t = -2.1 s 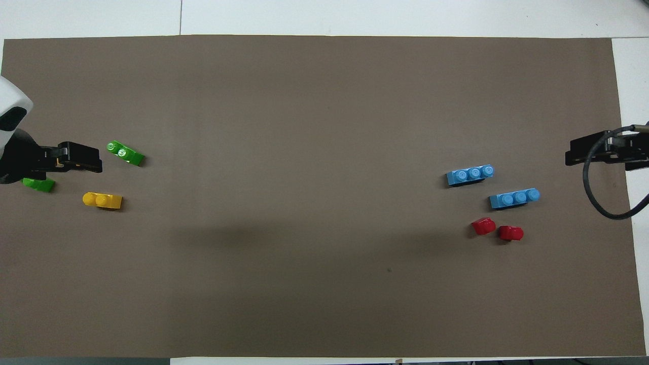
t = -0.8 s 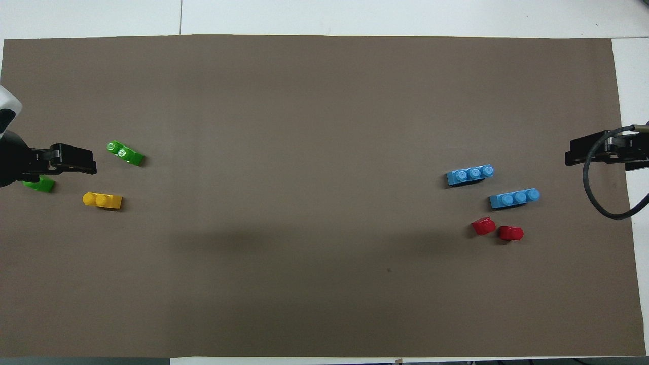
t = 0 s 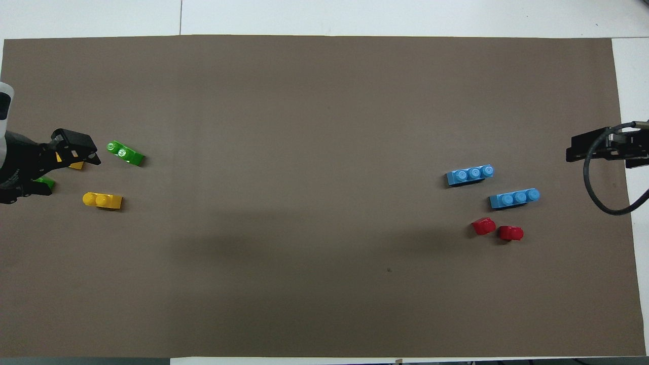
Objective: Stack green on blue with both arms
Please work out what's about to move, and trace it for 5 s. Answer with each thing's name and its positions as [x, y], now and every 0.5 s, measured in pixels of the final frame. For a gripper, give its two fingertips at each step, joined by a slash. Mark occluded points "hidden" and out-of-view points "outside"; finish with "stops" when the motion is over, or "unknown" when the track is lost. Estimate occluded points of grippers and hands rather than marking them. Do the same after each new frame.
robot's left gripper: [92, 156]/[50, 188] [99, 149]/[64, 181] [106, 141]/[76, 172] [106, 128]/[82, 161] [111, 124]/[94, 157] [118, 123]/[103, 156] [123, 129]/[109, 161] [123, 129]/[110, 160] [123, 139]/[117, 151] stops
robot's right gripper: [623, 158]/[568, 150] [567, 157]/[533, 121] [533, 157]/[521, 113] [524, 171]/[513, 132] [513, 177]/[504, 138] [506, 181]/[497, 144] [499, 182]/[491, 145] [494, 183]/[486, 147] [491, 184]/[483, 149] [480, 182]/[475, 153] [481, 177]/[478, 158]

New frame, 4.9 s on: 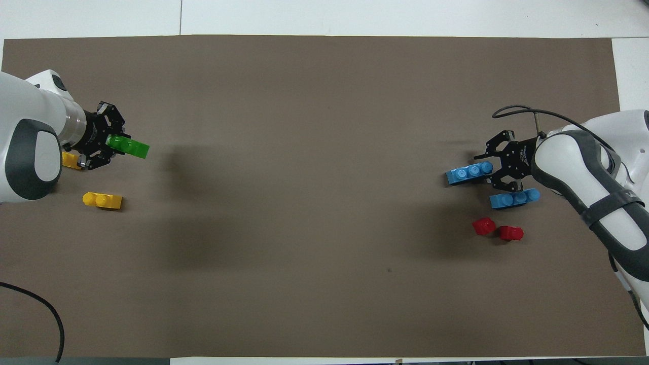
green brick: [129, 146] [155, 156] [204, 162] [237, 171] [239, 172] [240, 172] [246, 174] [257, 178] [264, 183] [273, 192] [276, 198]
long blue brick: [469, 172] [470, 170] [463, 168] [427, 154] [369, 162] [329, 171] [304, 184] [293, 192] [293, 197] [289, 200] [289, 201]
robot's left gripper: [124, 136]/[119, 150] [149, 147]/[145, 161] [195, 156]/[195, 171] [227, 165]/[228, 181] [228, 166]/[229, 181] [228, 166]/[229, 181] [235, 168]/[236, 184] [244, 171]/[245, 187] [254, 177]/[255, 192] [264, 186]/[264, 201] [266, 190]/[265, 204]
robot's right gripper: [479, 177]/[476, 158] [485, 174]/[483, 161] [481, 172]/[479, 159] [442, 158]/[440, 144] [389, 169]/[389, 155] [346, 180]/[347, 166] [317, 193]/[319, 179] [312, 199]/[314, 185] [308, 205]/[310, 191] stops

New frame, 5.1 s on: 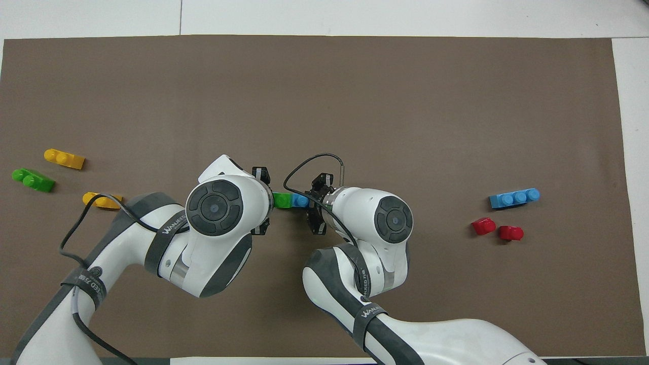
robot's left gripper: [266, 191]/[266, 205] [269, 194]/[270, 207] [268, 192]/[269, 205] [269, 191]/[270, 204] [270, 190]/[270, 203] [261, 173]/[263, 210] [217, 152]/[219, 191] [197, 149]/[189, 188] [171, 146]/[150, 182] [130, 147]/[95, 179] [107, 176]/[56, 192]
robot's right gripper: [306, 206]/[308, 193] [306, 206]/[308, 193] [306, 206]/[308, 193] [306, 206]/[308, 193] [306, 206]/[308, 193] [306, 206]/[308, 193] [306, 206]/[308, 193] [314, 205]/[317, 185] [335, 202]/[340, 167] [396, 187]/[388, 149] [467, 172]/[440, 141]

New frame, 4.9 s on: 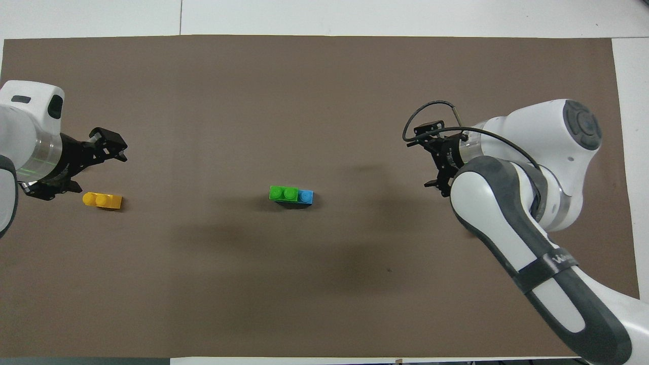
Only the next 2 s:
robot's left gripper: [113, 168]/[65, 190] [91, 195]/[35, 201] [89, 192]/[35, 193] [101, 171]/[51, 174] [97, 170]/[46, 173]
robot's right gripper: [452, 175]/[430, 141] [515, 165]/[475, 146] [568, 176]/[517, 170] [602, 177]/[546, 177] [610, 175]/[554, 174]

